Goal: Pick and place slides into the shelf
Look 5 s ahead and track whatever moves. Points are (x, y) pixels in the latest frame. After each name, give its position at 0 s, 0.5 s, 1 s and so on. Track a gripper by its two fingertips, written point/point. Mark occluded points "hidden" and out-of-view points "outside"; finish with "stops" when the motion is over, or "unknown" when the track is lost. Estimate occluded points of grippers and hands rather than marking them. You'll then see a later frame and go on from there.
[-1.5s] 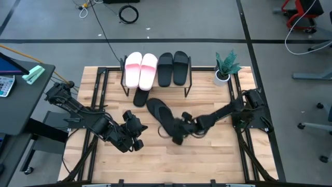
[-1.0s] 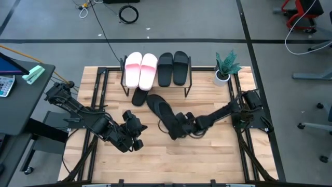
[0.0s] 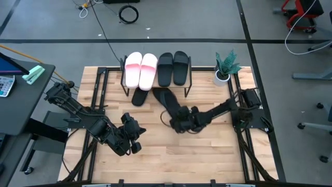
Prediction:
robot's right gripper: (178, 113)/(178, 113) (170, 109)/(170, 109) (178, 117)/(178, 117) (184, 114)/(184, 114) (174, 117)/(174, 117) (167, 120)/(167, 120) (160, 117)/(160, 115) (162, 109)/(163, 107) (159, 106)/(160, 104) (159, 104)/(160, 102) (158, 103)/(159, 101)

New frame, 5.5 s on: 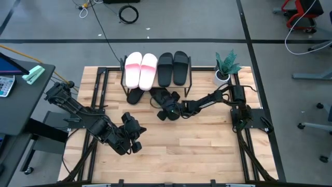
black flip-flop: (164, 102) (171, 98) (169, 95) (167, 98) (165, 101) (165, 102) (164, 103) (162, 104) stops
robot's left gripper: (146, 129)/(147, 130) (146, 129)/(147, 130) (146, 129)/(147, 130) (146, 129)/(147, 130) (145, 133)/(145, 134) (145, 134)/(145, 134) (145, 134)/(145, 134) (147, 131)/(148, 132) (154, 132)/(154, 133) (165, 129)/(166, 129) (168, 125)/(168, 126)
robot's right gripper: (159, 103)/(159, 103) (165, 94)/(165, 94) (162, 92)/(162, 91) (160, 99)/(162, 97) (168, 107)/(169, 105) (173, 111)/(173, 111) (169, 115)/(169, 115) (161, 114)/(161, 114) (158, 115)/(158, 115) (185, 100)/(185, 100) (193, 102)/(193, 102)

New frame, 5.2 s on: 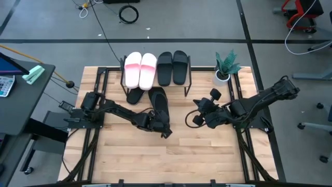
black flip-flop: (160, 106) (159, 105) (159, 106) (156, 110) (154, 106) (154, 101) (156, 97) (158, 91) stops
robot's left gripper: (166, 123)/(166, 123) (162, 117)/(162, 117) (161, 127)/(161, 127) (153, 130)/(153, 131) (152, 123)/(152, 123) (151, 115)/(151, 115) (153, 111)/(153, 111) (155, 103)/(155, 103) (158, 102)/(158, 103) (158, 102)/(158, 103) (133, 101)/(133, 101)
robot's right gripper: (193, 101)/(193, 100) (194, 100)/(194, 100) (195, 100)/(195, 100) (195, 100)/(195, 100) (195, 100)/(195, 100) (195, 99)/(195, 99) (195, 99)/(195, 99) (195, 96)/(195, 96) (195, 97)/(195, 96) (197, 102)/(197, 101) (214, 100)/(214, 100)

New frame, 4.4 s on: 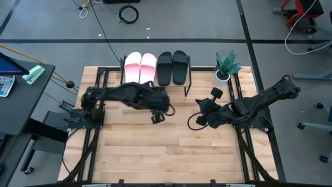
robot's left gripper: (160, 101)/(160, 102) (136, 99)/(136, 99) (131, 111)/(131, 111) (133, 116)/(132, 117) (133, 109)/(133, 110) (134, 105)/(134, 106) stops
robot's right gripper: (195, 100)/(195, 100) (211, 100)/(211, 99) (217, 105)/(217, 104) (220, 108)/(220, 108) (219, 111)/(219, 111) (220, 117)/(220, 117) (220, 116)/(220, 116) (222, 120)/(222, 119) (226, 120)/(226, 120) (232, 130)/(232, 129) (220, 141)/(220, 140)

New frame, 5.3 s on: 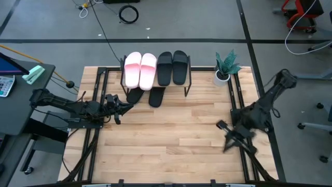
robot's left gripper: (134, 105)/(134, 106) (134, 105)/(134, 106) (134, 105)/(134, 106) (134, 105)/(134, 106) (134, 105)/(134, 106) (134, 105)/(134, 106) (134, 108)/(134, 109) (133, 108)/(133, 109) (129, 104)/(129, 105) (127, 102)/(127, 103) (126, 102)/(126, 102)
robot's right gripper: (225, 155)/(225, 154) (205, 120)/(205, 120) (202, 118)/(202, 117) (210, 115)/(210, 114) (209, 116)/(208, 115) stops

